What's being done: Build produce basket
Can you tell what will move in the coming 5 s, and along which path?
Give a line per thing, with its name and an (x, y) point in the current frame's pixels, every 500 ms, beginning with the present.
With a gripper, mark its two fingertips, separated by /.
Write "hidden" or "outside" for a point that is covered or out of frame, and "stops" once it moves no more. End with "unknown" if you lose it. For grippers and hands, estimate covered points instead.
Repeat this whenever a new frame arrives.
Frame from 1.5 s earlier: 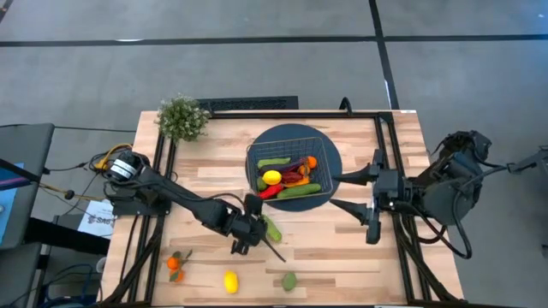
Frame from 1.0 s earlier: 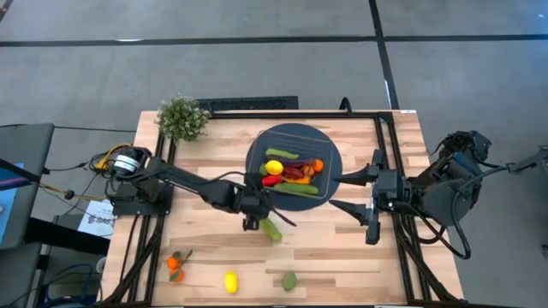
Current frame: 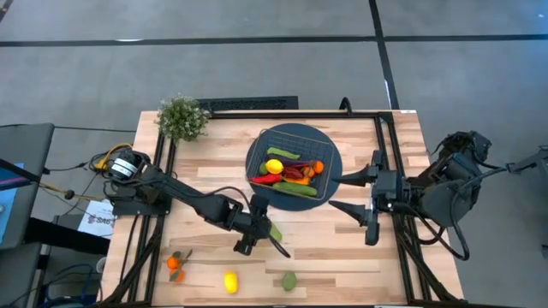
light green gourd: (270, 228) (270, 228) (270, 228) (269, 228) (269, 226) (270, 224) (267, 206) (264, 185) (261, 172) stops
robot's left gripper: (269, 221)/(264, 235) (270, 221)/(265, 235) (272, 217)/(267, 230) (272, 216)/(267, 230) (269, 220)/(264, 234) (270, 221)/(269, 227) (270, 201)/(270, 208) (259, 169)/(260, 177) (259, 169)/(261, 177) (259, 168)/(260, 176) (258, 173)/(259, 181)
robot's right gripper: (329, 203)/(333, 180) (321, 214)/(324, 190) (321, 215)/(325, 191) (322, 215)/(325, 191) (322, 215)/(325, 192) (322, 215)/(325, 192) (325, 211)/(329, 188) (324, 179)/(336, 163) (283, 186)/(294, 169) (265, 176)/(275, 158) (263, 166)/(273, 147)

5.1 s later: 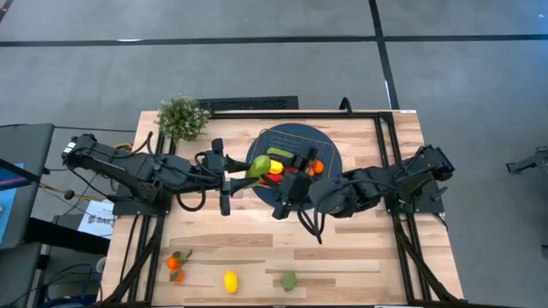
light green gourd: (257, 170) (257, 176) (257, 182) (258, 188) (258, 188) (258, 187) (259, 187) (259, 184) (259, 182) (297, 176) (331, 172)
robot's left gripper: (258, 175)/(259, 183) (257, 175)/(259, 184) (258, 186)/(258, 195) (258, 183)/(258, 192) (257, 185)/(258, 194) (257, 184)/(258, 192) (257, 183)/(258, 192) (257, 184)/(258, 192) (257, 182)/(258, 192) (239, 147)/(247, 163) (223, 154)/(230, 167)
robot's right gripper: (262, 165)/(271, 146) (266, 159)/(277, 141) (300, 170)/(312, 153) (265, 188)/(274, 169) (265, 197)/(272, 177) (283, 203)/(289, 182) (262, 192)/(268, 172) (255, 192)/(260, 173) (257, 189)/(259, 179) (288, 177)/(292, 169) (333, 167)/(339, 161)

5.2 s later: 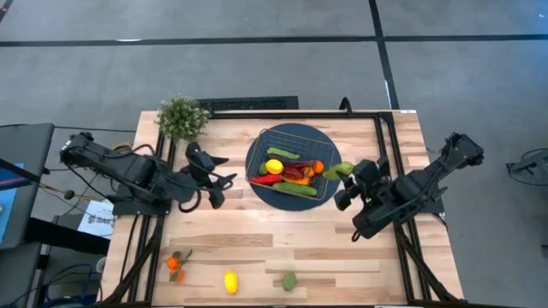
light green gourd: (338, 171) (316, 189) (306, 174) (293, 175) (281, 175) (289, 175) (295, 173) (295, 174) (296, 176) (298, 179) (300, 185)
robot's left gripper: (229, 160)/(236, 174) (240, 165)/(247, 178) (241, 164)/(248, 177) (243, 168)/(249, 183) (244, 170)/(249, 185) (244, 168)/(249, 183) stops
robot's right gripper: (337, 168)/(343, 164) (316, 187)/(320, 183) (306, 170)/(309, 166) (282, 168)/(284, 165) (281, 170)/(283, 168) (289, 172)/(292, 169) (294, 169)/(298, 166) (297, 165)/(301, 162) (297, 167)/(300, 164) (296, 167)/(304, 160) (297, 173)/(301, 164)

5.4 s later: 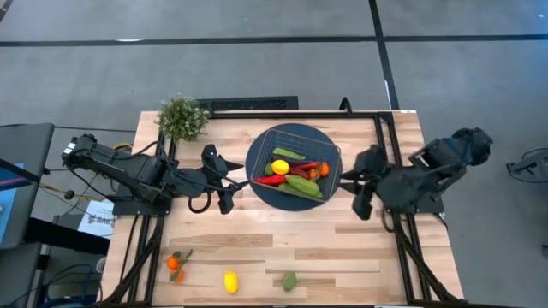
robot's left gripper: (244, 167)/(249, 181) (244, 167)/(249, 181) (244, 167)/(249, 181) (244, 170)/(249, 185) (244, 176)/(248, 191) (235, 181)/(239, 195) (240, 179)/(244, 193) (242, 175)/(247, 189) (243, 174)/(247, 188) (241, 175)/(245, 189) (237, 178)/(242, 191)
robot's right gripper: (336, 183)/(339, 175) (348, 196)/(348, 194) (350, 236)/(350, 236) (324, 255)/(324, 255) (306, 238)/(306, 238) (341, 211)/(341, 211) (364, 154)/(364, 154) (356, 170)/(356, 170) (320, 151)/(320, 151) (333, 157)/(333, 157) (334, 161)/(334, 161)

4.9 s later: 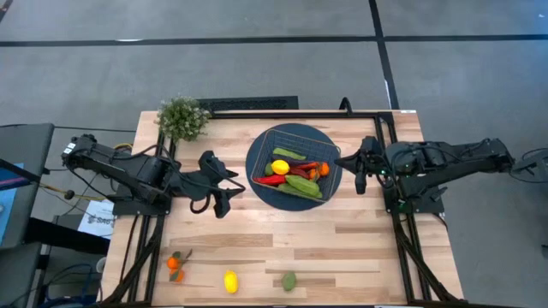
robot's left gripper: (239, 176)/(244, 189) (226, 190)/(232, 201) (203, 212)/(212, 221) (184, 250)/(193, 260) (193, 253)/(200, 264) (193, 255)/(201, 266) (192, 272)/(200, 282) (189, 276)/(196, 288) (180, 267)/(187, 279) (183, 258)/(190, 269) (178, 253)/(186, 265)

